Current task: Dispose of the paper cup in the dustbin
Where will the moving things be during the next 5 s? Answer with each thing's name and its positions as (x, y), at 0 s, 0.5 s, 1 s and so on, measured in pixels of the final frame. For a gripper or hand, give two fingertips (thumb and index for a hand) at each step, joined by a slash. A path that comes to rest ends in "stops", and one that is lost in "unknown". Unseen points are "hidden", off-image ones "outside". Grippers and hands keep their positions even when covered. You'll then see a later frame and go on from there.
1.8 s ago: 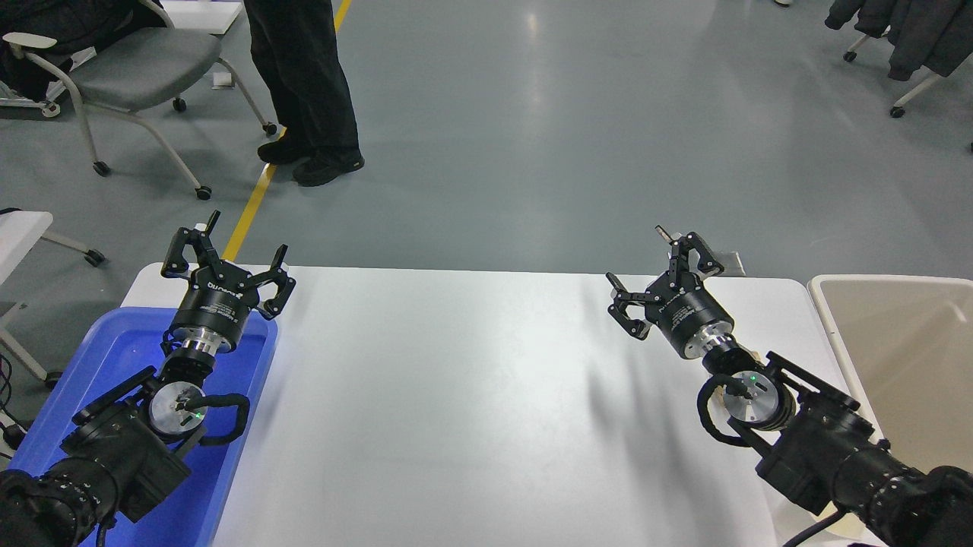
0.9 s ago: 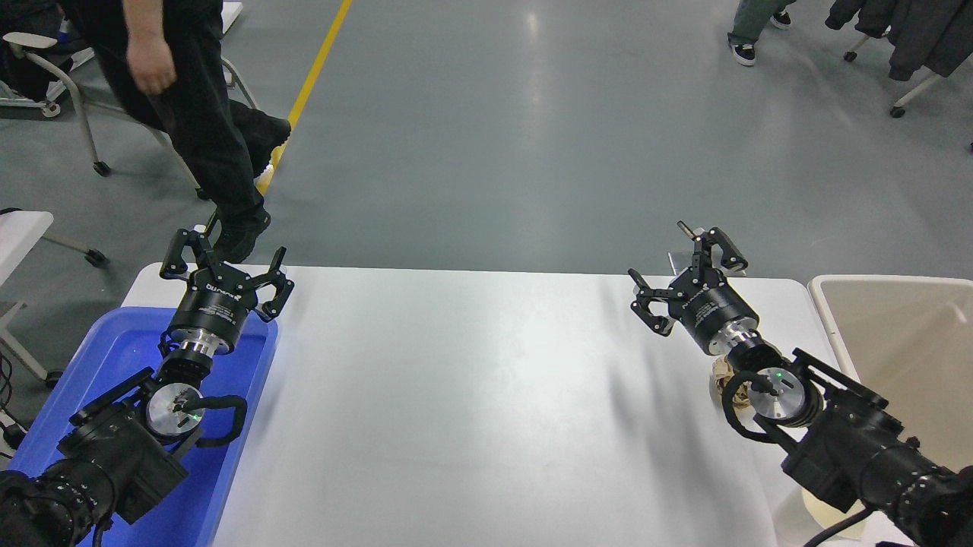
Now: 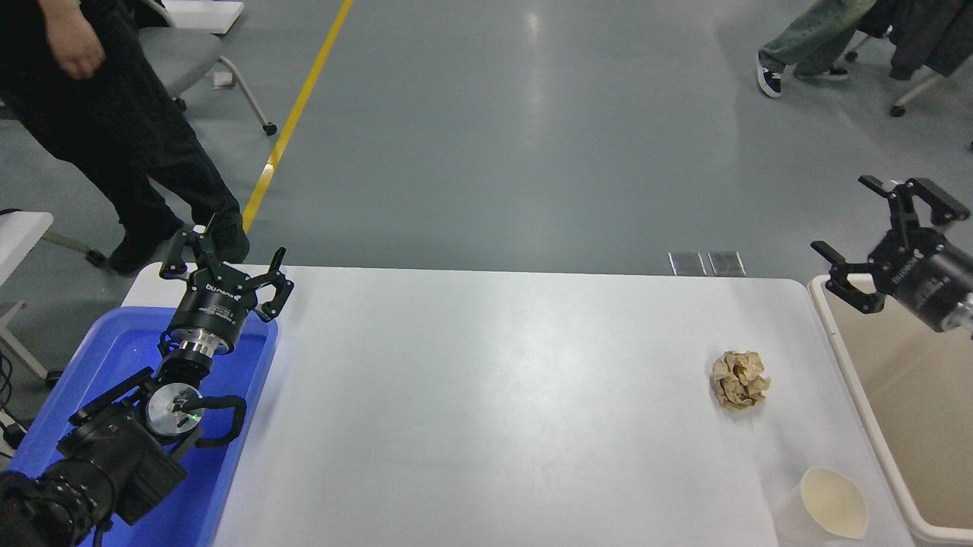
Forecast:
white paper cup: (821, 509) (821, 509) (821, 509) (821, 509) (821, 509) (821, 509) (821, 509) (821, 509) (824, 510) (841, 516) (871, 506)
right gripper: (813, 245)/(861, 179) (896, 284)/(915, 212) (943, 340)/(951, 319) (924, 445)/(924, 433) (894, 481)/(891, 470) (855, 478)/(852, 467) (844, 493)/(840, 482) (841, 506)/(837, 495) (840, 515)/(837, 504) (855, 520)/(852, 509) (883, 509)/(880, 499)
human hand on the left: (102, 59)/(91, 74) (109, 43)/(97, 59) (61, 49)/(53, 63) (55, 53)/(49, 65) (48, 57)/(44, 69) stops
human hand on the right: outside outside (220, 18)/(233, 27) (219, 19)/(230, 30) (208, 21)/(219, 30) (203, 19)/(214, 29) stops

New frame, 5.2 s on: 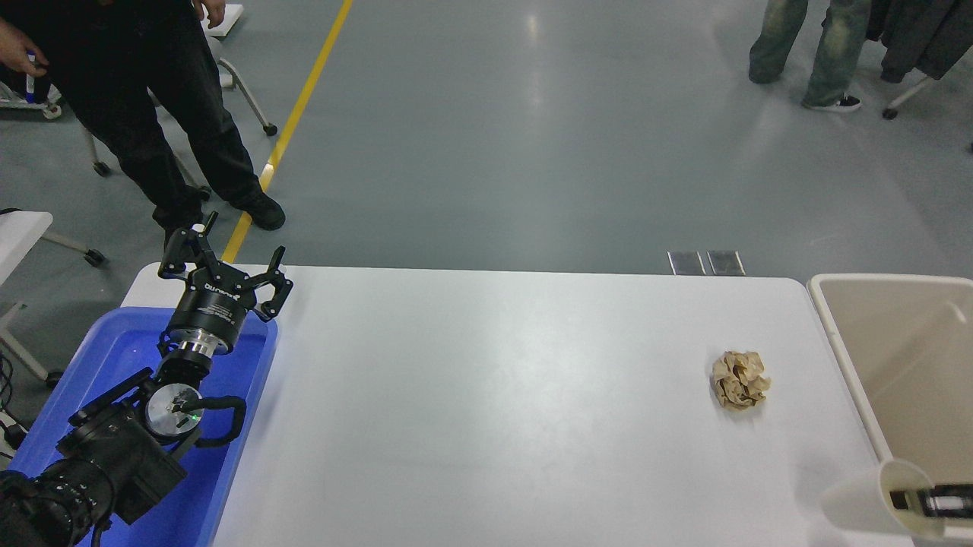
white paper cup: (883, 500) (933, 422) (967, 369) hidden hidden hidden hidden (962, 408) (941, 438) hidden hidden
right gripper: (894, 504)/(891, 494) (965, 428)/(960, 417) outside outside outside outside outside (961, 430)/(971, 413) (935, 457)/(962, 425) (931, 478)/(946, 436) outside

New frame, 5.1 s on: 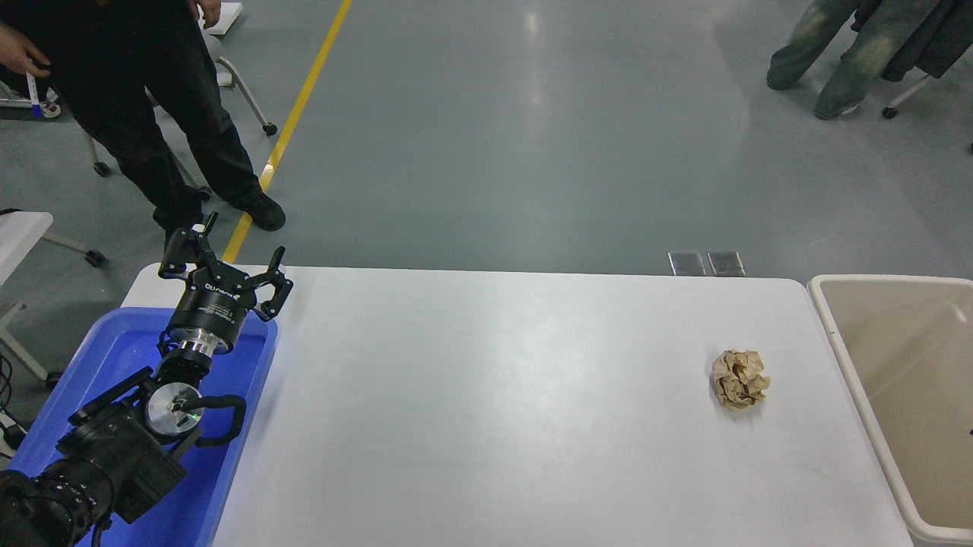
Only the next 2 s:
right gripper: outside (962, 296)/(971, 243) (819, 219)/(860, 153) (690, 207)/(728, 145) (620, 213)/(661, 155)

